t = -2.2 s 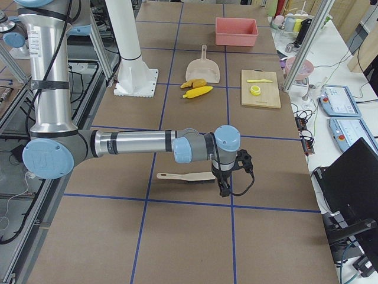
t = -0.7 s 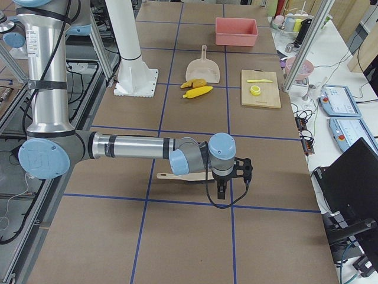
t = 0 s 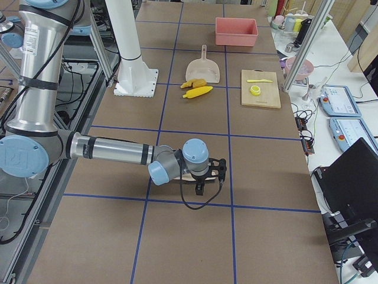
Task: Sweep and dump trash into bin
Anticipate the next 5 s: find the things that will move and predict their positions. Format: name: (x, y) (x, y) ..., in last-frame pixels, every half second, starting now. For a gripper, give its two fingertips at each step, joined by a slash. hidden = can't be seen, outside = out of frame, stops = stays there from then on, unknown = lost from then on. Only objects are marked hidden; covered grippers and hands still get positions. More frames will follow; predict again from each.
beige hand brush: (188, 177) (188, 177) (188, 177) (188, 177) (188, 177) (188, 177) (189, 174) (190, 168) (190, 158) (190, 139) (189, 122)
robot's left gripper: (198, 1)/(196, 5) (201, 2)/(199, 6) (212, 11)/(206, 14) (215, 21)/(206, 23) (211, 36)/(199, 37) (211, 41)/(199, 43) (207, 45)/(194, 45) (204, 48)/(192, 47) (206, 52)/(194, 51) (207, 57)/(195, 57) (206, 59)/(195, 59)
robot's right gripper: (204, 173)/(203, 191) (185, 160)/(183, 177) (175, 162)/(173, 179) (172, 166)/(170, 183) (170, 166)/(168, 183) (169, 170)/(168, 183) (168, 175)/(167, 180) (168, 171)/(168, 176) (171, 156)/(171, 161) (174, 136)/(173, 141) (168, 118)/(167, 121)

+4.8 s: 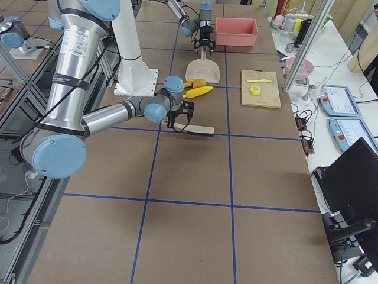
beige hand brush: (190, 128) (186, 112) (182, 97) (182, 95) (182, 91) (182, 86) (185, 80) (187, 75) (191, 72) (196, 71) (201, 80)
yellow corn cob: (198, 92) (198, 92) (198, 92) (198, 92) (199, 88) (201, 85) (203, 81) (204, 77) stops
tan ginger root: (188, 84) (188, 84) (188, 84) (188, 84) (190, 81) (192, 78) (193, 74) (194, 70) (195, 68) stops
brown potato: (200, 83) (200, 83) (200, 83) (200, 83) (203, 81) (205, 78) (206, 75) (207, 71) stops
robot's right gripper: (171, 124)/(171, 128) (163, 106)/(162, 109) (161, 92)/(160, 95) (162, 90)/(161, 93) (164, 86)/(163, 89) (165, 83)/(165, 85) (168, 77)/(168, 80) (171, 71)/(171, 74) (174, 67)/(174, 70) (179, 67)/(178, 69) (183, 76)/(183, 79)

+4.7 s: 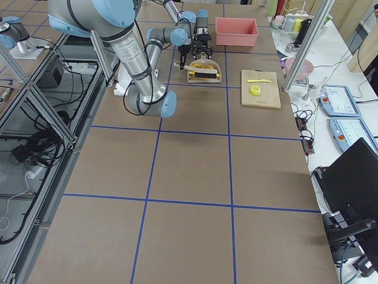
beige hand brush: (198, 70) (203, 85) (208, 99) (206, 119) (204, 138) (201, 153) (197, 164) (193, 175) (192, 177) stops
beige dustpan: (204, 68) (205, 68) (205, 68) (206, 68) (207, 68) (218, 62) (234, 52) (247, 43) (244, 31) (241, 22) (236, 20)
yellow corn cob: (205, 75) (206, 75) (206, 75) (207, 74) (208, 73) (219, 65) (236, 54) (251, 43) (249, 30) (247, 21) (244, 22)
tan ginger root: (196, 67) (196, 67) (197, 67) (197, 67) (197, 67) (207, 62) (224, 54) (239, 46) (239, 32) (239, 22) hidden
brown potato: (207, 68) (208, 68) (208, 69) (209, 68) (209, 67) (219, 60) (233, 50) (245, 39) (242, 29) (239, 20) hidden
robot's left gripper: (204, 64)/(193, 65) (204, 64)/(193, 65) (202, 66)/(196, 66) (201, 66)/(196, 66) (206, 63)/(202, 64) (217, 56)/(213, 58) (227, 47)/(225, 49) (234, 41)/(232, 44) (233, 34)/(232, 36) (223, 24)/(223, 25) (215, 21)/(216, 20)
robot's right gripper: (181, 68)/(180, 70) (186, 81)/(186, 84) (190, 105)/(190, 108) (186, 131)/(186, 135) (182, 147)/(182, 152) (179, 167)/(179, 172) (176, 170)/(176, 175) (172, 171)/(171, 176) (170, 172)/(169, 177) (170, 173)/(170, 178) (171, 169)/(170, 179)

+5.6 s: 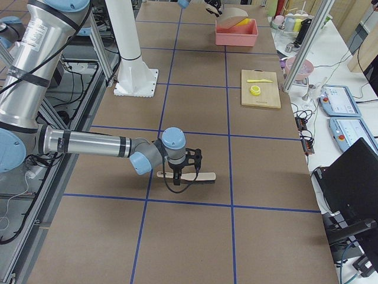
beige dustpan: (230, 17) (230, 18) (229, 20) (229, 19) (229, 19) (227, 26) (224, 39) (218, 48) (212, 53) (208, 57) (204, 61)
yellow corn cob: (240, 23) (237, 26) (235, 30) stops
robot's left gripper: (213, 20)/(215, 18) (213, 21)/(216, 18) (213, 21)/(216, 18) (212, 21)/(214, 19) (212, 20)/(212, 19) (215, 23)/(212, 24) (215, 35)/(211, 36) (209, 45)/(205, 46) (206, 51)/(203, 51) (206, 53)/(202, 53) (204, 57)/(199, 57)
robot's right gripper: (180, 165)/(179, 183) (191, 176)/(192, 195) (196, 178)/(197, 197) (195, 182)/(196, 202) (194, 183)/(195, 203) (194, 179)/(194, 199) (195, 182)/(196, 202) (196, 181)/(197, 201) (200, 179)/(202, 198) (208, 178)/(211, 197) (208, 180)/(211, 200)

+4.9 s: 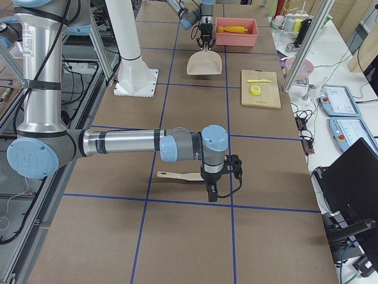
beige dustpan: (204, 61) (203, 64) (202, 65) (202, 67) (201, 68) (202, 69) (204, 69) stops
robot's left gripper: (204, 56)/(200, 56) (201, 59)/(196, 59) (201, 60)/(197, 60) (202, 62)/(197, 62) (201, 63)/(197, 63) (201, 63)/(197, 63) (202, 64)/(198, 64) (203, 65)/(199, 65) (204, 65)/(199, 65) (205, 65)/(198, 65) (206, 57)/(194, 57)

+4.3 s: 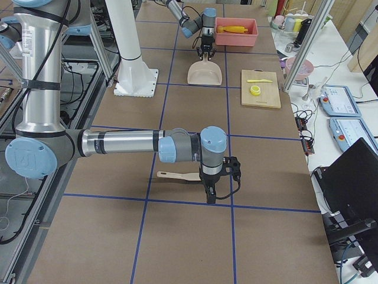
robot's left gripper: (204, 65)/(199, 65) (206, 62)/(196, 62) (208, 51)/(196, 51) (222, 35)/(211, 39) (224, 21)/(215, 27) (216, 3)/(210, 8) outside outside/(199, 0) outside/(194, 2) stops

